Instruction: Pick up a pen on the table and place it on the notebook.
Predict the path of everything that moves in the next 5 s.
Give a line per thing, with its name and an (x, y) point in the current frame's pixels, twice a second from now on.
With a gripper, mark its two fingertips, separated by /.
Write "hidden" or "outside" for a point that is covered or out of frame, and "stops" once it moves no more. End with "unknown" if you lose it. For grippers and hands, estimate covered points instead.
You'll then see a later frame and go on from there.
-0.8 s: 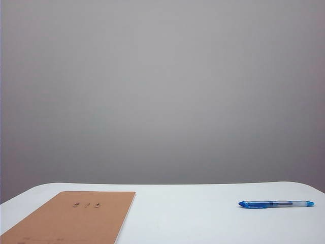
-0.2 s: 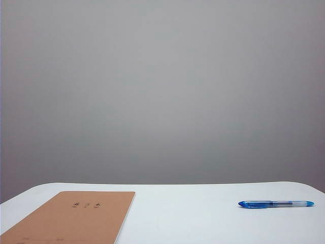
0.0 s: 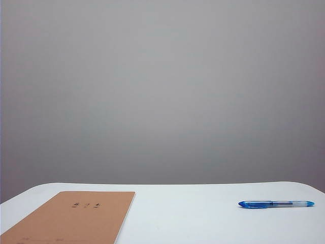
blue pen: (277, 204) (277, 204) (277, 204) (277, 204) (277, 204) (277, 204) (277, 204) (275, 202) (265, 191) (218, 163) (128, 142)
robot's left gripper: outside outside (51, 38)/(51, 38) (77, 54)/(77, 54) (95, 85)/(95, 85) (98, 85)/(98, 85) (101, 84)/(101, 84) (102, 83)/(102, 83) (102, 83)/(102, 83) (95, 80)/(95, 80) (24, 65)/(24, 65)
robot's right gripper: outside outside outside (288, 29)/(290, 30) (255, 92)/(259, 93) (264, 170)/(268, 166) (280, 202)/(279, 194) (281, 205)/(280, 200) (280, 203)/(280, 202) (222, 164)/(222, 163) (129, 146)/(131, 145)

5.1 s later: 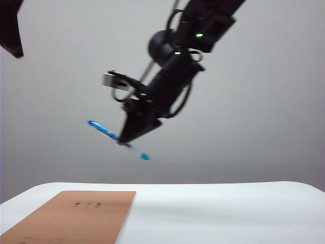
blue pen: (118, 140) (92, 190) (78, 211) stops
robot's left gripper: (21, 60)/(21, 60) outside outside outside outside outside outside outside outside outside outside
robot's right gripper: (120, 144)/(122, 144) (87, 194)/(90, 194) (74, 221)/(79, 220) (59, 208)/(93, 202) (91, 99)/(103, 102) outside outside outside outside outside outside

